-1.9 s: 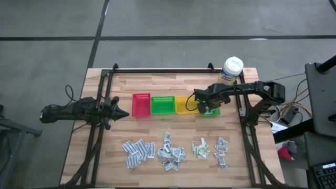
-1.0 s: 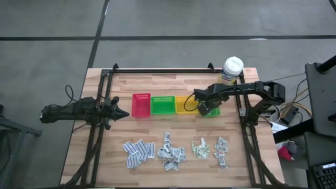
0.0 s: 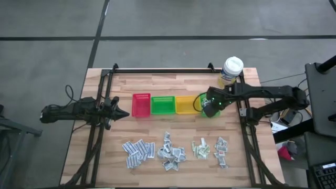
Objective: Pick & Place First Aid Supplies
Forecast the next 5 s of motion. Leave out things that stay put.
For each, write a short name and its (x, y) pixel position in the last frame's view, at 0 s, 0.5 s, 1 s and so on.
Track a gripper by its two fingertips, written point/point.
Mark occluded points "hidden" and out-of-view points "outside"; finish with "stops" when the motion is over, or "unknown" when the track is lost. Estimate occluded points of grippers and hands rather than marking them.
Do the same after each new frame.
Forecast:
robot's right gripper: (211, 110)/(212, 109) (201, 125)/(202, 124) (193, 147)/(193, 145) (185, 160)/(184, 158) (178, 166)/(177, 163) (177, 166)/(176, 161) (175, 161)/(174, 156) (174, 161)/(173, 156) (173, 158)/(173, 154) (174, 155)/(174, 155) (179, 150)/(179, 149)

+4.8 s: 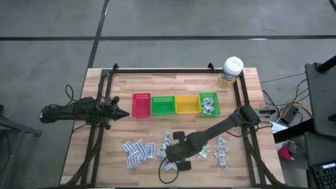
robot's right gripper: (177, 153)/(177, 153) (189, 132)/(189, 132) (198, 121)/(198, 121) (214, 104)/(214, 104) (210, 100)/(210, 100) (209, 104)/(209, 104) (209, 106)/(209, 106) (209, 106)/(209, 106) (208, 107)/(209, 104) (205, 103)/(207, 100) (196, 119)/(196, 116)

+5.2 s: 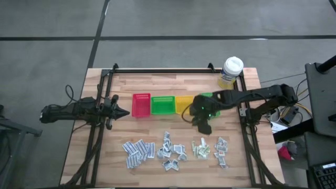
robot's right gripper: (193, 126)/(192, 123) (190, 141)/(188, 138) (182, 140)/(181, 137) (169, 140)/(168, 136) (168, 136)/(168, 131) (167, 136)/(167, 131) (166, 135)/(166, 131) (166, 134)/(166, 131) (167, 132)/(167, 132) (174, 131)/(174, 131) (197, 123)/(197, 123)

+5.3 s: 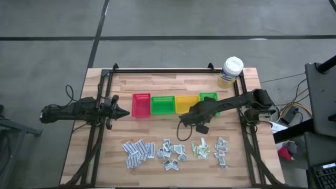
robot's right gripper: (207, 115)/(207, 115) (209, 117)/(209, 117) (208, 129)/(209, 127) (206, 130)/(207, 126) (205, 126)/(206, 122) (205, 125)/(206, 122) (205, 126)/(206, 125) (202, 133)/(202, 133) (192, 130)/(192, 130) (198, 110)/(198, 110) (208, 104)/(208, 104)

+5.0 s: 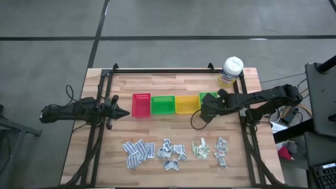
robot's right gripper: (208, 104)/(208, 104) (211, 106)/(211, 106) (210, 106)/(210, 106) (210, 109)/(210, 109) (210, 109)/(210, 109) (206, 111)/(208, 109) (196, 118)/(197, 116) (189, 133)/(189, 131) (188, 145)/(188, 143) (181, 157)/(181, 155) (178, 158)/(177, 156)

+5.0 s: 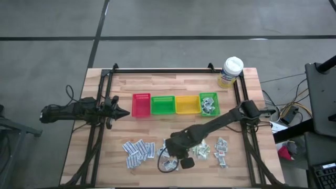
robot's right gripper: (178, 158)/(177, 156) (177, 152)/(176, 150) (177, 152)/(176, 148) (177, 149)/(177, 146) (178, 148)/(178, 145) (178, 147)/(178, 146) (180, 147)/(179, 144) (180, 145)/(179, 142) (180, 144)/(180, 143) stops

